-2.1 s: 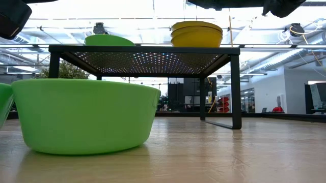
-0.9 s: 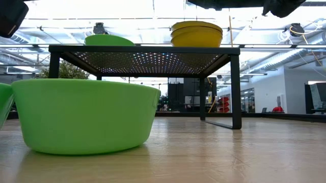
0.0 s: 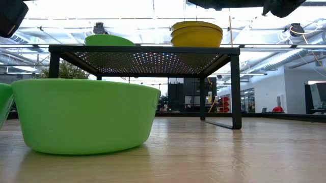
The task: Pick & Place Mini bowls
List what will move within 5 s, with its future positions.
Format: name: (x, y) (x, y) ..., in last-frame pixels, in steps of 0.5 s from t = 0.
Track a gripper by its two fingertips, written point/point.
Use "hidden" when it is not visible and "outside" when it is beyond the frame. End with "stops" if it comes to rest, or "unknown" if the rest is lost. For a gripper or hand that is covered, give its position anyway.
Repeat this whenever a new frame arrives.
green mini bowl: (85, 116) (85, 116) (85, 116) (86, 116) (86, 116) (86, 116) (86, 116) (86, 116) (86, 116) (95, 116) (98, 116)

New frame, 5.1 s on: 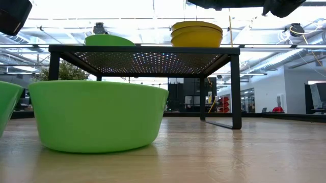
green mini bowl: (8, 104) (8, 104) (8, 104) (8, 104) (8, 104) (8, 104) (8, 103) (9, 93) (17, 53) (38, 2) hidden

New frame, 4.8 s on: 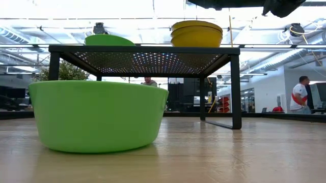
green mini bowl: hidden (108, 2) (107, 23) (108, 30) (109, 38) (109, 41) stops
robot's left gripper: outside outside (94, 29)/(94, 29) (95, 39)/(95, 39) (93, 37)/(96, 34) (97, 8)/(99, 2) outside (67, 35)/(67, 24) (66, 78)/(68, 72) (55, 90)/(57, 86) (62, 86)/(65, 82)

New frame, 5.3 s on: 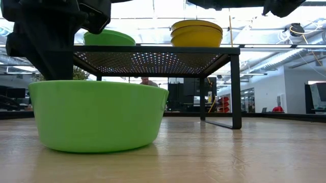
green mini bowl: (98, 116) (103, 116) (87, 116) (57, 116) (32, 114) (25, 113) (27, 114) (28, 114) stops
robot's left gripper: (66, 86)/(69, 82) (65, 93)/(69, 89) (63, 110)/(67, 107) outside outside outside (5, 117)/(4, 117) outside outside outside (13, 88)/(13, 84)

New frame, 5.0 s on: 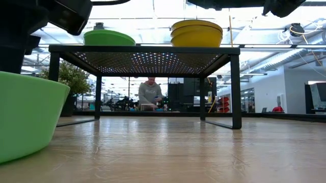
green mini bowl: (30, 114) (29, 114) (29, 114) (29, 114) (29, 114) (33, 115) (36, 115) stops
robot's left gripper: (13, 88)/(13, 84) (8, 86)/(7, 82) outside outside outside outside outside outside (0, 99)/(0, 98) (3, 99)/(2, 98) (3, 99)/(3, 98)

